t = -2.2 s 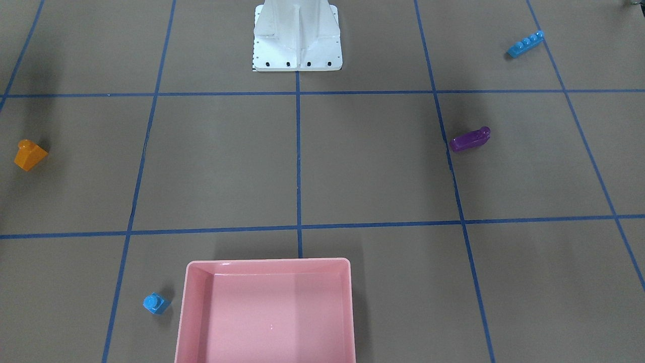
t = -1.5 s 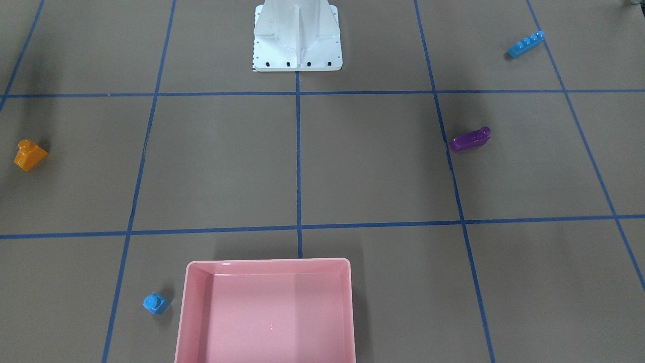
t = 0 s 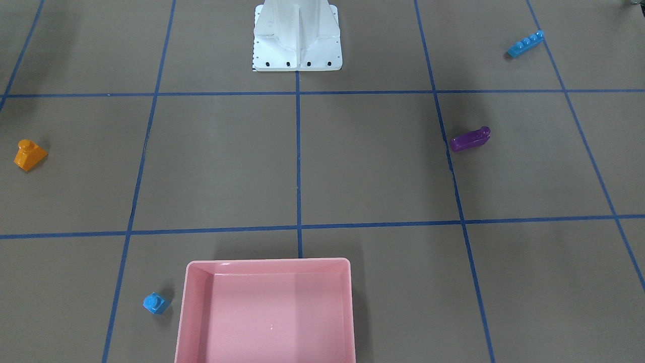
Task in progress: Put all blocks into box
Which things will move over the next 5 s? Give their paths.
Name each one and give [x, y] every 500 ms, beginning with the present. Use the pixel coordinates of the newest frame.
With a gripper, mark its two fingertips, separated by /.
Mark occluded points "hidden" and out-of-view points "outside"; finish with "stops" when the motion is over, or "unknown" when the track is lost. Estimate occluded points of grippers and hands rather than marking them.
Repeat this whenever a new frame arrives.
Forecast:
green block: hidden hidden hidden hidden hidden hidden hidden [40, 234] [146, 284] [223, 317] [243, 317]
robot's left gripper: outside outside outside outside/[632, 118] outside/[619, 106] [615, 108]/[585, 93] [569, 100]/[539, 83] [545, 81]/[521, 63] [545, 69]/[525, 49] [536, 62]/[517, 42] [532, 56]/[514, 38]
robot's right gripper: outside outside outside outside outside outside outside [92, 247]/[74, 249] [205, 300]/[187, 299] [246, 304]/[229, 302] [259, 303]/[221, 298]

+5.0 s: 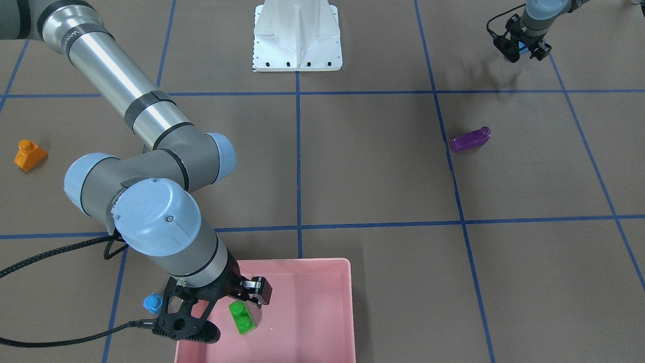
long blue block: [526, 44] hidden hidden hidden [476, 107] [450, 187] [395, 266] [343, 301] [314, 299] [284, 297] [270, 296]
orange block: [30, 155] hidden hidden hidden [30, 155] [30, 155] [30, 155] [33, 157] [39, 161] [45, 165] [80, 198]
robot's left gripper: [532, 56]/[514, 38] [529, 52]/[513, 36] [523, 48]/[514, 40] [502, 65]/[494, 59] [479, 122]/[467, 116] [466, 191]/[450, 185] [402, 279]/[383, 275] [338, 318]/[318, 316] [315, 321]/[296, 320] [330, 301]/[290, 298] [435, 232]/[390, 217]
robot's right gripper: [259, 304]/[221, 298] [242, 306]/[197, 299] [147, 281]/[108, 275] [83, 255]/[45, 251] [39, 215]/[3, 212] [22, 177]/outside [27, 164]/outside [42, 163]/[14, 153] [49, 159]/[23, 149] [50, 158]/[39, 153] [88, 194]/[77, 190]

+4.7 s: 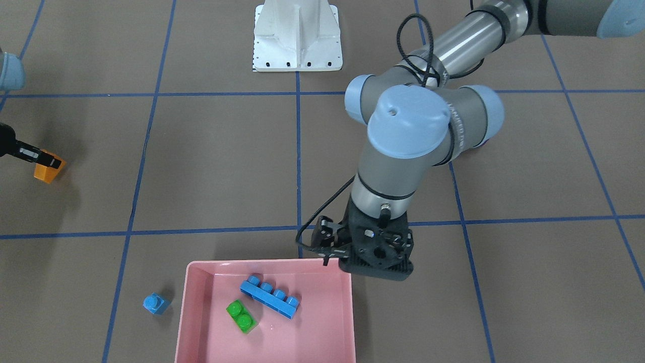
orange block: [48, 166] [109, 227] [170, 288] [221, 339] [245, 360] stops
purple block: hidden hidden hidden [471, 139] [471, 139] [470, 139] [468, 139] [462, 142] [443, 152] [415, 182] [382, 225]
robot's left gripper: [376, 272]/[327, 263] [472, 205]/[432, 189] [514, 164]/[480, 144] [510, 140]/[483, 120] [483, 143]/[461, 121] [480, 154]/[460, 132] [484, 154]/[466, 135] [471, 142]/[461, 134] [448, 153]/[436, 146] [444, 163]/[431, 156] [418, 191]/[402, 186]
robot's right gripper: [61, 166]/[51, 163] [114, 225]/[101, 220] [187, 302]/[174, 293] [242, 325]/[223, 313] [255, 330]/[218, 306] [248, 330]/[211, 307] [198, 352]/[162, 326] [149, 344]/[114, 322] [155, 325]/[121, 306] [165, 318]/[131, 300] [171, 311]/[142, 296]

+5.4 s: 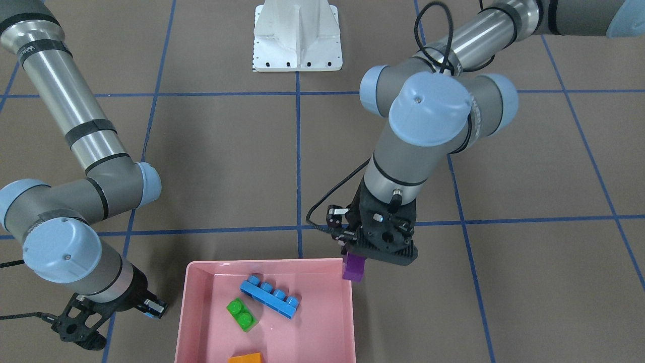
purple block: [355, 260] [330, 307] [325, 327] [330, 330] stops
small blue block: [152, 308] [155, 328] [187, 336] [220, 348] [217, 357] stops
robot's left gripper: [360, 259]/[342, 255] [336, 314]/[316, 311] [348, 314]/[301, 307] [422, 295]/[373, 286] [573, 265]/[529, 250] outside/[605, 216] outside outside outside outside outside
robot's right gripper: [161, 313]/[149, 306] [145, 339]/[132, 330] [206, 327]/[193, 318] [230, 311]/[198, 292] [144, 286]/[113, 266] outside outside outside outside outside outside

